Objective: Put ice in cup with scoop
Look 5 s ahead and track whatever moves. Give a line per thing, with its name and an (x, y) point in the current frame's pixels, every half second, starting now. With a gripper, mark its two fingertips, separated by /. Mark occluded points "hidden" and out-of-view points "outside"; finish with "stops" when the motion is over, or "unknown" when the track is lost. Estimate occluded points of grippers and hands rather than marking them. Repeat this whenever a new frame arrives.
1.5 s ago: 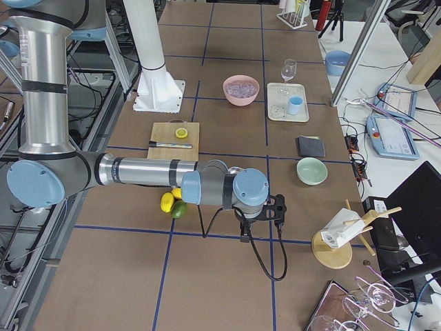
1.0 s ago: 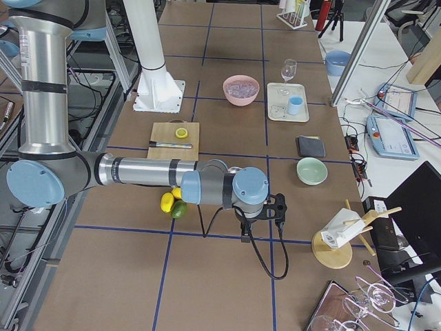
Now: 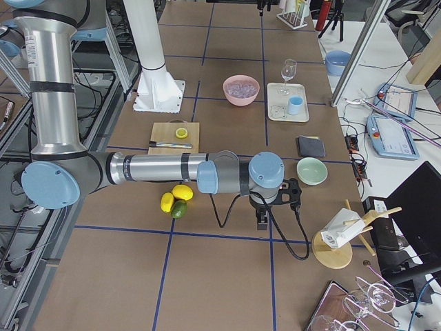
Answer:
metal scoop: hidden hidden hidden (238, 177) (238, 177) (238, 177) (238, 177) (238, 175) (244, 164) (262, 137) (277, 115)
robot's left gripper: (268, 13)/(261, 18) (262, 42)/(250, 43) (253, 60)/(240, 59) stops
robot's right gripper: (259, 198)/(260, 223) (255, 183)/(255, 207) (245, 166)/(243, 187) (226, 167)/(224, 185) (219, 167)/(217, 184) (218, 166)/(217, 182) (218, 168)/(216, 182) (217, 174)/(216, 179) (219, 169)/(219, 173) (237, 141)/(237, 145) (256, 118)/(257, 122)

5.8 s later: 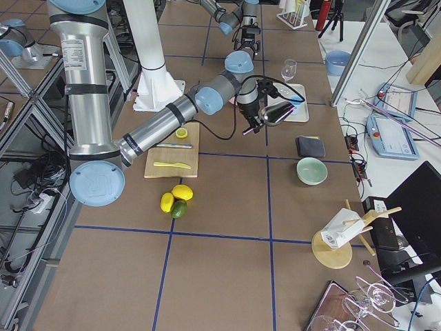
metal scoop: (274, 114) (270, 112) (260, 106) (250, 96) (247, 89) (246, 87) (246, 87) (245, 88) (243, 88) (240, 88) (240, 90)
robot's left gripper: (253, 61)/(239, 60) (253, 61)/(239, 60) (252, 62)/(238, 61) (248, 69)/(234, 68) (245, 74)/(231, 73) (245, 76)/(231, 75) stops
robot's right gripper: (254, 129)/(257, 132) (256, 125)/(260, 126) (254, 120)/(259, 121) (247, 109)/(251, 109) (246, 101)/(250, 101) (246, 96)/(250, 96) (246, 90)/(250, 90) (246, 90)/(250, 90) (244, 92)/(248, 92) (240, 93)/(244, 93) (240, 97)/(244, 97)

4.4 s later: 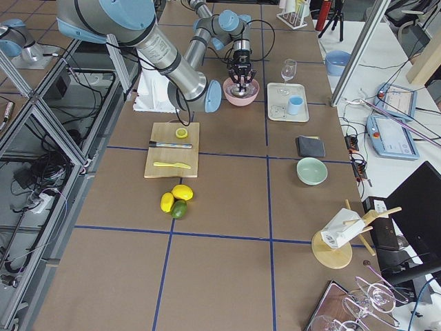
metal scoop: (240, 88) (240, 90) (240, 91) (240, 92) (239, 94) (239, 96) (241, 98) (243, 100) (244, 99) (248, 96) (256, 92)
robot's left gripper: (246, 78)/(232, 78) (246, 79)/(232, 78) (246, 79)/(232, 78) (246, 79)/(232, 78) (246, 79)/(232, 78) (246, 79)/(232, 78) (246, 79)/(232, 78) (247, 78)/(233, 78) (247, 78)/(233, 77) (249, 76)/(235, 76) (254, 69)/(241, 69)
robot's right gripper: (241, 92)/(245, 92) (240, 96)/(243, 96) (240, 100)/(244, 99) (241, 100)/(245, 100) (241, 104)/(244, 103) (241, 107)/(245, 107) (242, 112)/(245, 111) (242, 115)/(246, 115) (244, 113)/(248, 113) (246, 108)/(249, 107) (253, 104)/(257, 104)

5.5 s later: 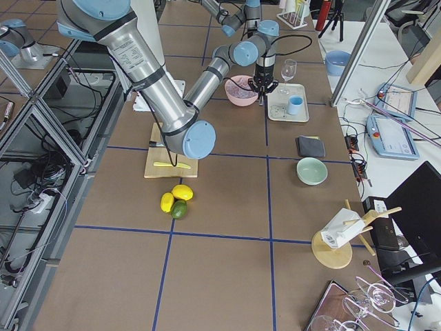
metal scoop: (265, 88) (269, 91) (273, 94) (282, 97) (290, 98) (294, 97) stops
robot's left gripper: (261, 60)/(248, 62) (266, 55)/(253, 58) (275, 37)/(264, 42) (278, 14)/(270, 21) (275, 7)/(268, 14) stops
robot's right gripper: (259, 99)/(263, 99) (261, 99)/(265, 100) (264, 106)/(268, 107) (269, 112)/(273, 114) (279, 117)/(283, 119) (286, 112)/(290, 113) (282, 108)/(286, 109) (279, 111)/(283, 111) (282, 112)/(286, 113) (284, 108)/(289, 109) (284, 105)/(289, 106)

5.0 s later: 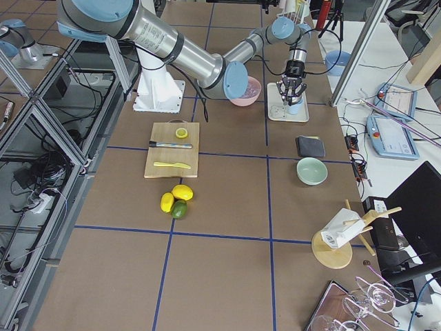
metal scoop: (294, 96) (294, 96) (294, 96) (294, 98) (296, 109) (284, 126) (263, 144) (243, 161) (237, 163) (236, 166) (235, 169)
robot's right gripper: (284, 105)/(289, 106) (284, 105)/(289, 106) (284, 106)/(289, 106) (282, 107)/(287, 108) (282, 117)/(286, 119) (264, 143)/(267, 146) (235, 151)/(236, 155) (220, 163)/(220, 167) (215, 165)/(215, 168) (213, 167)/(213, 171) (212, 167)/(212, 172)

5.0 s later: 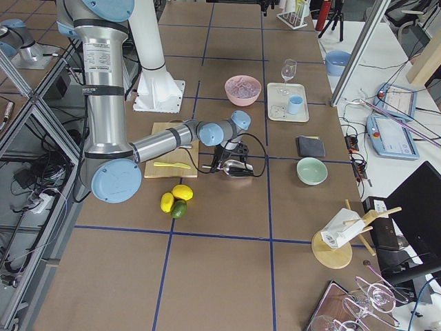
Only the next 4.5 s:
robot's left gripper: (272, 10)/(265, 17) (272, 10)/(265, 17) (272, 10)/(265, 17) (269, 8)/(262, 14) outside/(259, 4) outside stops
robot's right gripper: (212, 168)/(212, 172) (220, 155)/(218, 169) (239, 139)/(238, 156) (251, 163)/(256, 183) (245, 203)/(253, 226) (242, 209)/(248, 233) (243, 208)/(248, 232) (243, 209)/(246, 234) stops

